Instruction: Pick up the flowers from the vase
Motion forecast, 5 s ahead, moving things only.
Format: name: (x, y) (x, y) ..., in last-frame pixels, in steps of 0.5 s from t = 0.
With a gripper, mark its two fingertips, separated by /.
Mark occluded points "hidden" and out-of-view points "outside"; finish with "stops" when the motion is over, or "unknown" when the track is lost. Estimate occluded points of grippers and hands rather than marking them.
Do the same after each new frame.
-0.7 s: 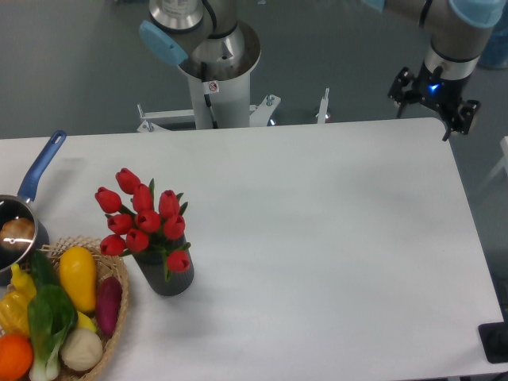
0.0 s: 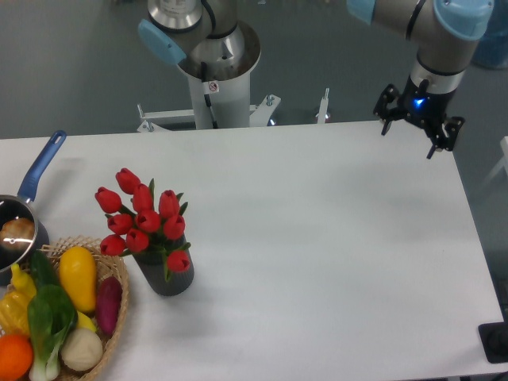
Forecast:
red tulip bouquet: (145, 224) (145, 224) (145, 224) (145, 224) (145, 224) (145, 224) (144, 227) (141, 227) (139, 212) (135, 184) (125, 151)
gripper: (425, 154)/(384, 131) (414, 152)/(368, 138) (367, 138)/(320, 119) (245, 211)/(211, 175) (207, 251)/(179, 211) (183, 257)/(156, 213) (162, 240)/(158, 233) (155, 235)/(155, 235) (154, 220)/(154, 220) (155, 198)/(155, 198) (144, 169)/(144, 169)

